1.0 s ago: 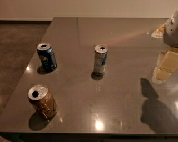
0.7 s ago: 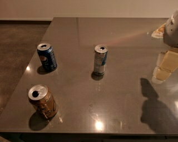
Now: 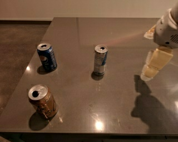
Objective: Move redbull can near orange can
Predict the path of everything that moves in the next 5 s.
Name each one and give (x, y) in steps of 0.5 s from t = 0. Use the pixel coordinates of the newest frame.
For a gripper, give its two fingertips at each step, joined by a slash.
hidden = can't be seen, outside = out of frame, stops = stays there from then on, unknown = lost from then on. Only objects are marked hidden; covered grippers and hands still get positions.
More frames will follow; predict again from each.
silver and blue Red Bull can: (100, 60) (100, 60) (100, 60) (100, 60) (100, 60) (100, 60) (100, 59) (97, 63) (93, 70) (83, 80) (75, 88)
robot gripper: (145, 79)/(145, 36) (126, 76)/(132, 37) (108, 72)/(120, 38) (99, 68)/(114, 40) (95, 65)/(108, 42) (95, 61)/(100, 49) (95, 58)/(98, 50) (94, 63)/(95, 52) (90, 71)/(92, 57) (81, 83)/(81, 65) (72, 95)/(70, 74)

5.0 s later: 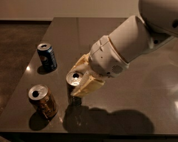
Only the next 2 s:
silver and blue Red Bull can: (75, 88) (69, 94) (65, 97) (63, 98) (62, 98)
robot gripper: (72, 95)/(70, 74) (66, 101)/(63, 80) (61, 104)/(58, 84) (59, 105)/(56, 84) (58, 105)/(55, 84)

